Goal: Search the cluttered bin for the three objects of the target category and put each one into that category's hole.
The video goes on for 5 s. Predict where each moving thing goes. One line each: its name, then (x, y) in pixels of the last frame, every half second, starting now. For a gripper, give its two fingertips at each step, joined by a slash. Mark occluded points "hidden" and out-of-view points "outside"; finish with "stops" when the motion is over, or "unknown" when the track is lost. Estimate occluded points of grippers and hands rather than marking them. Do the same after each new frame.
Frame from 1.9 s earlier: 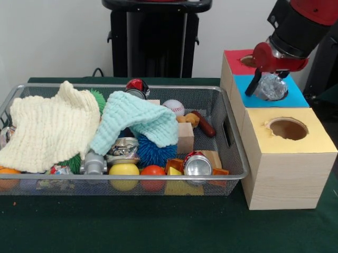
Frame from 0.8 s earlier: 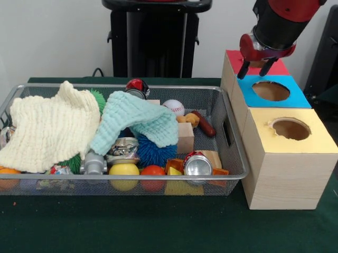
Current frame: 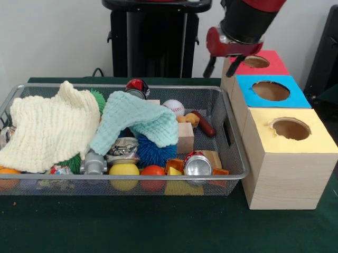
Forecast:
gripper: (222, 78)/(205, 79) (176, 86)/(158, 86) (140, 95)/(120, 94) (106, 115)/(83, 114) (76, 134)/(51, 136) (59, 149)/(36, 153) (64, 155)/(42, 160) (74, 147)/(52, 152) (63, 144)/(42, 149) (58, 145)/(38, 150) (53, 149)/(41, 152)

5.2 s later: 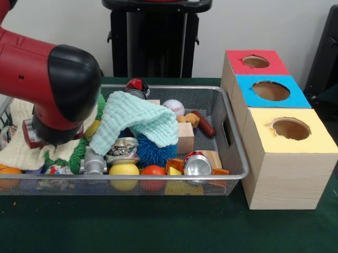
cream cloth: (48, 130) (46, 130) (49, 129) (51, 121) (63, 116) (103, 112) (147, 116) (165, 118) (156, 119) (149, 119) (141, 120)
light blue cloth: (134, 120) (134, 120) (134, 120) (134, 120) (134, 120) (136, 122) (141, 125) (147, 126) (144, 125) (141, 125) (140, 125)
gripper: (53, 149)/(42, 152) (49, 152)/(49, 152) (49, 145)/(49, 145) (46, 119)/(46, 119) (64, 102)/(64, 102) (108, 99)/(108, 99) (169, 104)/(169, 104) (203, 106)/(203, 106) (196, 112)/(196, 112) (190, 109)/(173, 115) (181, 109)/(164, 115)

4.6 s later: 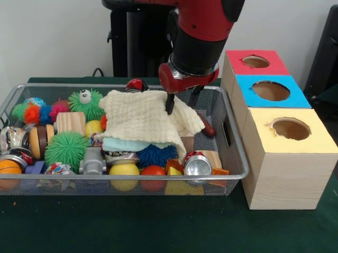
cream cloth: (148, 119) (140, 120) (123, 123) (112, 125) stops
gripper: (188, 109)/(171, 115) (178, 110)/(160, 115) (142, 111)/(122, 115) (116, 106)/(94, 109) (92, 93)/(67, 94) (72, 102)/(46, 102) (66, 126)/(42, 128) (68, 137)/(46, 140) (62, 132)/(40, 134) (27, 123)/(5, 124) (12, 120)/outside

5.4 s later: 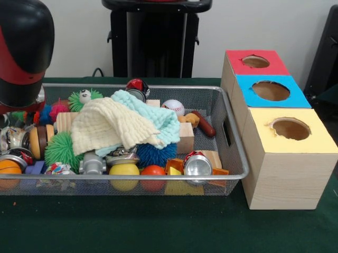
crushed black and red can: (16, 160) (16, 160) (16, 160) (16, 160) (15, 160) (21, 162) (27, 160) (25, 161) stops
gripper: (21, 126)/(0, 128) (27, 129)/(7, 132) (28, 130)/(7, 133) (24, 137)/(3, 140) (17, 150)/outside (22, 155)/(1, 158) (32, 152)/(10, 156) (24, 136)/outside (18, 117)/outside (39, 121)/(13, 124) (61, 126)/(39, 130)

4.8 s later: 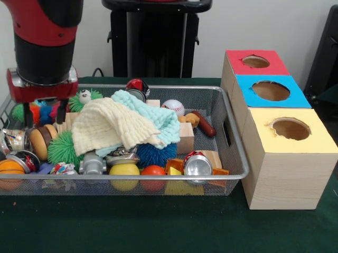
gripper: (55, 125)/(32, 129) (63, 122)/(43, 126) (53, 116)/(34, 120) (47, 122)/(28, 126) (49, 125)/(31, 130) (46, 125)/(28, 130) (39, 131)/(21, 135) (38, 134)/(19, 138) stops

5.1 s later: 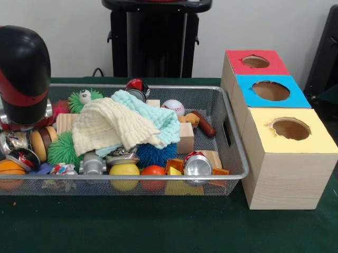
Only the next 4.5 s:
multicoloured spiky caterpillar toy: (40, 115) (40, 115) (42, 114) (45, 112) stops
gripper: (38, 137)/(20, 141) (38, 139)/(20, 143) (32, 146)/(23, 148) (23, 151)/(23, 151) (23, 151)/(23, 151) (23, 151)/(23, 151) (24, 151)/(24, 151) (24, 151)/(24, 151) (25, 150)/(19, 152) (26, 150)/(19, 152)

